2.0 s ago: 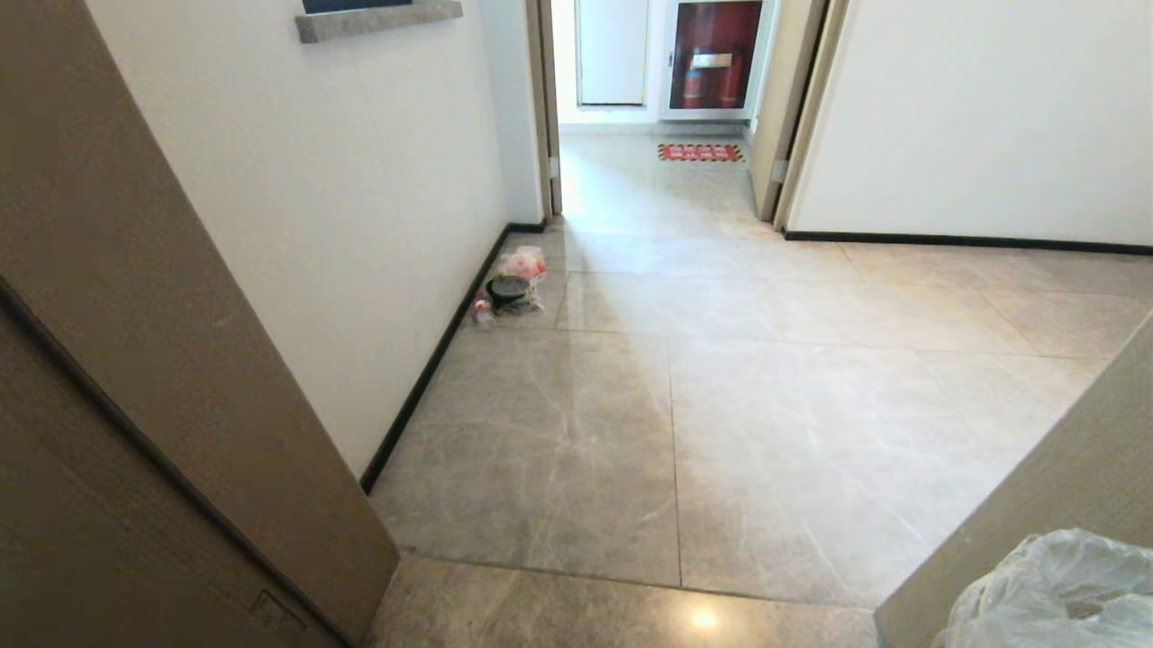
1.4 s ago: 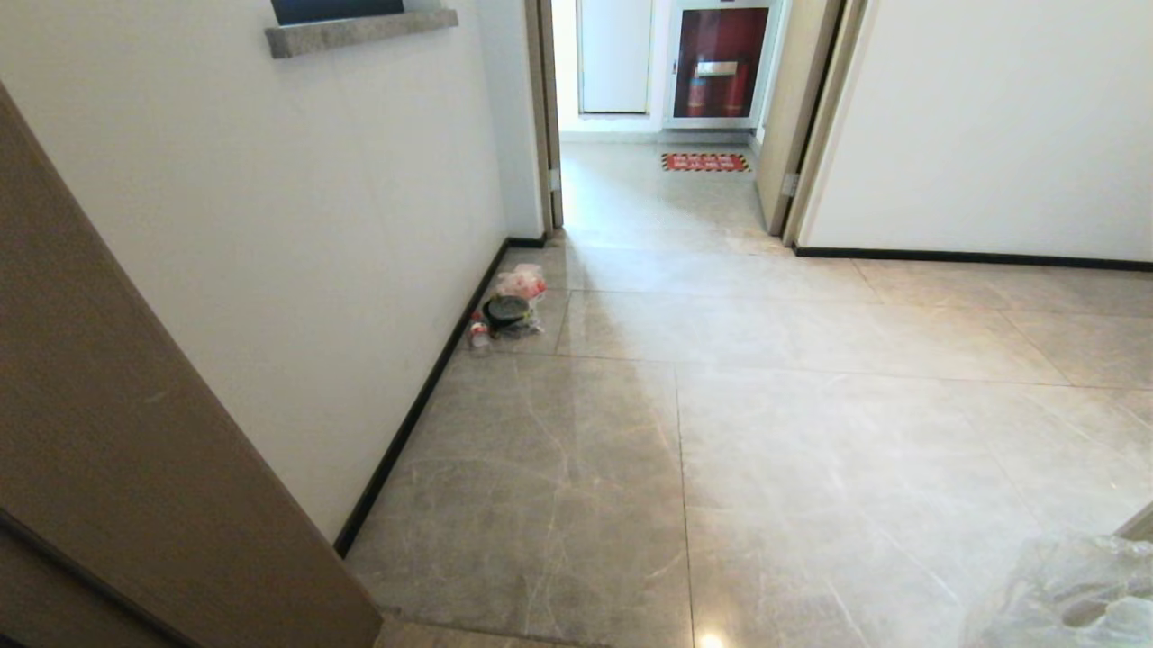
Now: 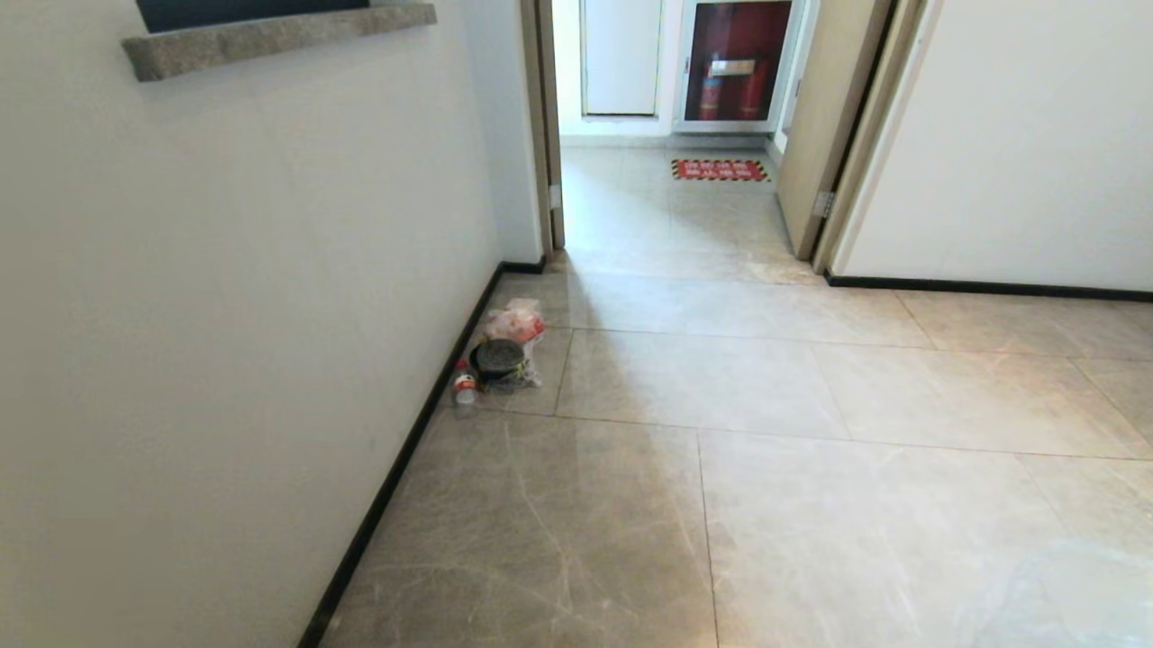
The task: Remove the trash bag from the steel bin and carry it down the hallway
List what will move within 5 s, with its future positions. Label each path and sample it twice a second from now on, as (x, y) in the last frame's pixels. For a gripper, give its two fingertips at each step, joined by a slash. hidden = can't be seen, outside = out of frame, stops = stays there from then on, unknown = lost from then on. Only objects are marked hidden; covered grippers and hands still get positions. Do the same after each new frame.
translucent white trash bag: (1074, 607) (1069, 605) (1065, 603) (1062, 602) (1064, 602) (1062, 598) (1060, 601) (1070, 606) (1067, 606) (1052, 601) (1036, 595)

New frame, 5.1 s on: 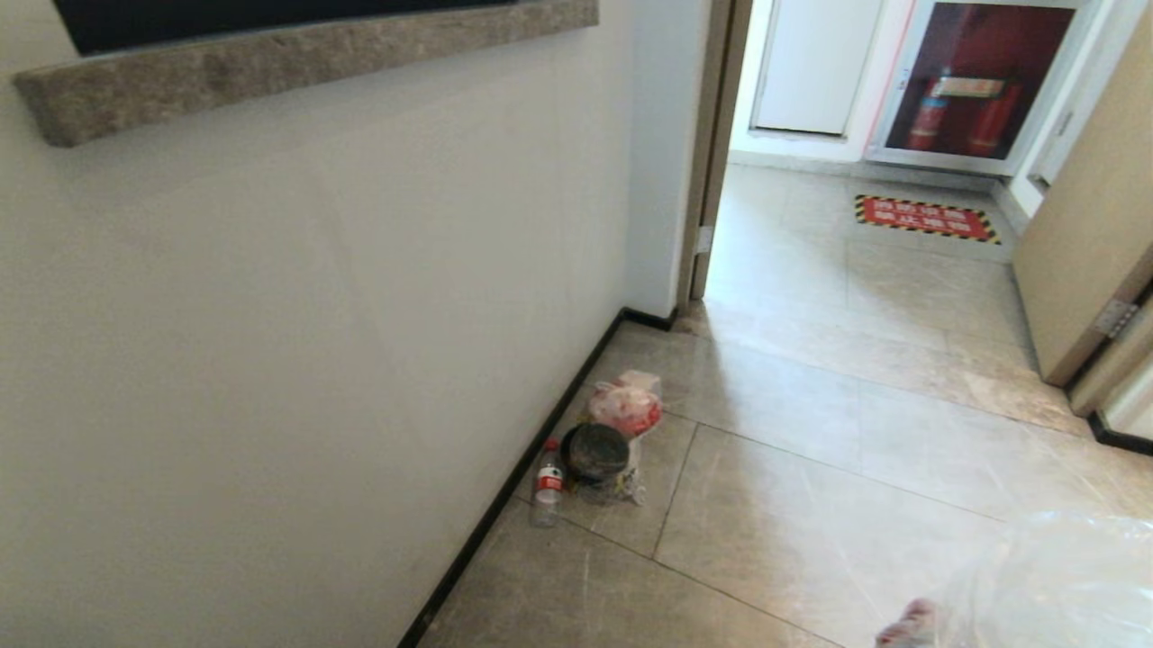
translucent white trash bag: (1032, 594) (1030, 594) (1027, 594) (1057, 598) (1058, 602) (1036, 601) (1054, 604) (1073, 607) (1065, 605) (1051, 601) (1061, 598)

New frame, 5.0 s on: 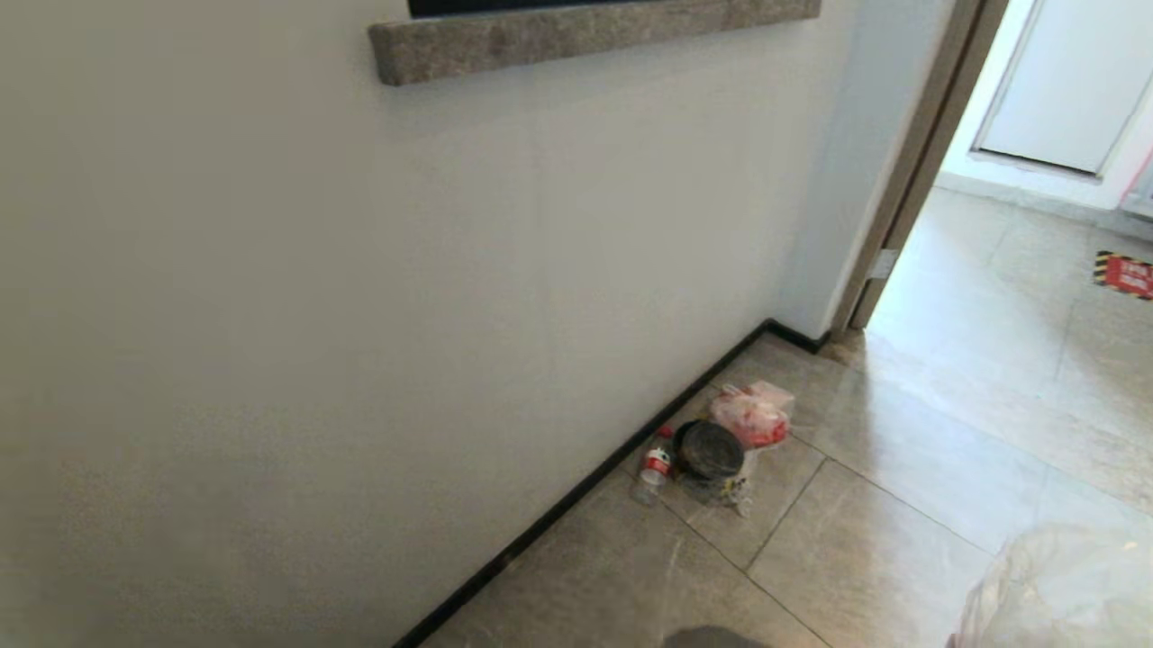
translucent white trash bag: (1061, 598) (1059, 596) (1057, 595) (1061, 599) (1064, 603) (1055, 601) (1055, 600) (1051, 596) (1045, 591) (1039, 587) (1038, 582)

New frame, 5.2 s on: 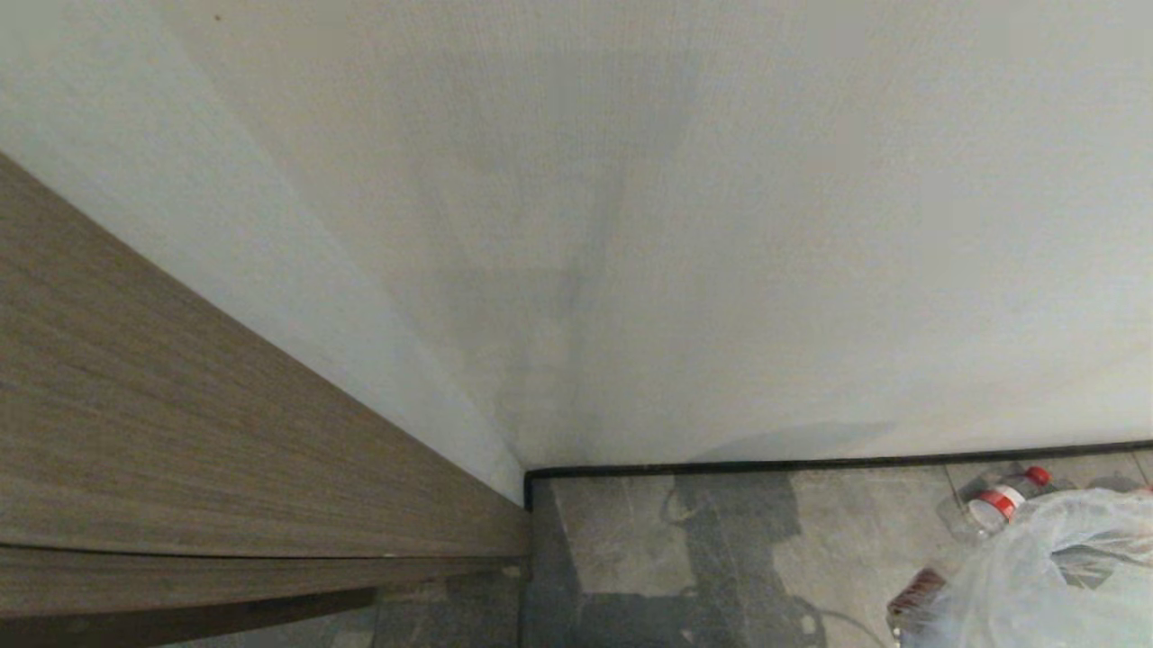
translucent white trash bag: (1038, 580) (1063, 598) (1011, 565) (1000, 583) (971, 562) (959, 565) (838, 576) (789, 569) stops
robot's right gripper: outside outside outside outside/(1087, 629) (1025, 634)/(1094, 596) (1015, 639)/(1094, 593) (984, 581)/(1061, 536) (992, 564)/(1078, 529) (1083, 607)/(1100, 600) outside outside

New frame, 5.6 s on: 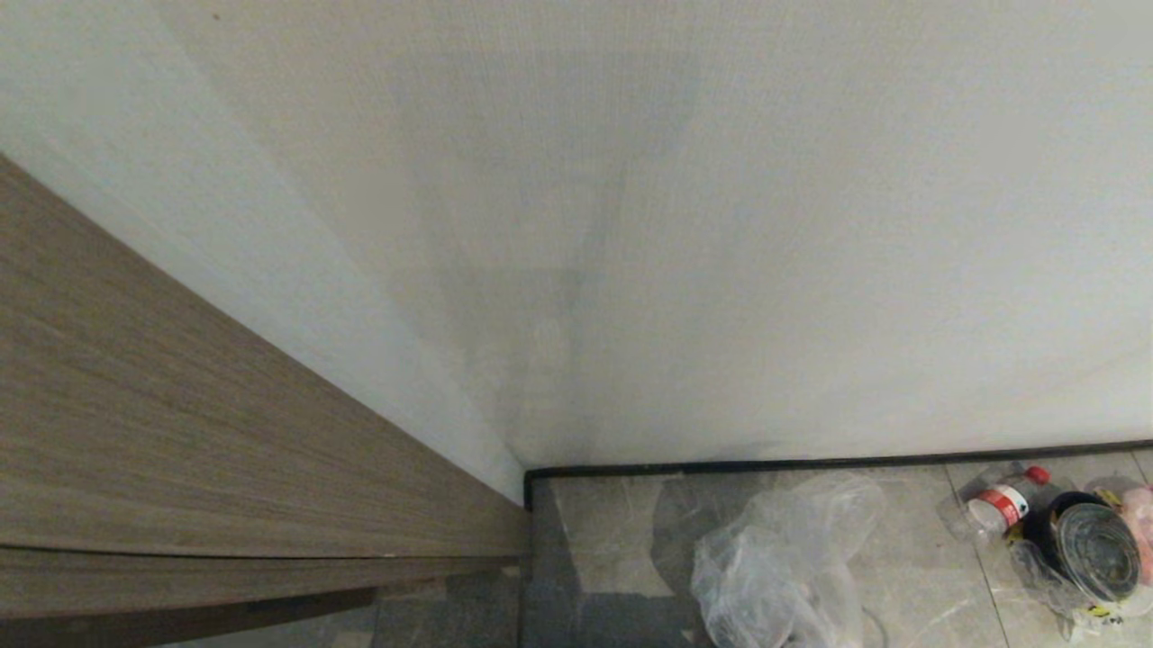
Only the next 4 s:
translucent white trash bag: (786, 569) (786, 569) (786, 572) (781, 579) (774, 588) (770, 601) (767, 613) stops

